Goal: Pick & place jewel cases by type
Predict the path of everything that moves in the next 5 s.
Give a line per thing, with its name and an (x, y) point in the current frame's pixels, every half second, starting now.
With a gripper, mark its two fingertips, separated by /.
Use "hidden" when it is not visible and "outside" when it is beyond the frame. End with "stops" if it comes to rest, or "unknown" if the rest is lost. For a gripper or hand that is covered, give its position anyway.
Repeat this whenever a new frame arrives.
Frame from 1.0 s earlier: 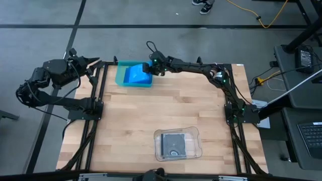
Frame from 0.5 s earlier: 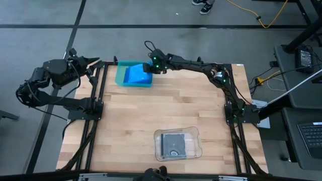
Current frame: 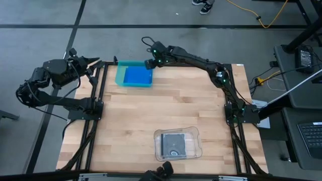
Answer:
robot's left gripper: (101, 59)/(102, 61) (102, 61)/(104, 63) (108, 71)/(108, 72) (136, 89)/(136, 89) (128, 94)/(128, 94) (121, 99)/(121, 99) (128, 100)/(128, 100) stops
robot's right gripper: (150, 65)/(155, 64) (153, 64)/(157, 60) (173, 56)/(174, 56) (207, 49)/(207, 49) (211, 67)/(211, 67) (213, 66)/(213, 66) (212, 67)/(212, 67) (209, 72)/(209, 72) (206, 84)/(206, 84) (207, 91)/(207, 91) (203, 100)/(203, 100)

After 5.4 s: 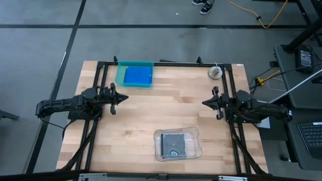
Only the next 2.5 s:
robot's right gripper: (202, 103)/(202, 103) (202, 103)/(202, 103) (203, 108)/(202, 108) stops

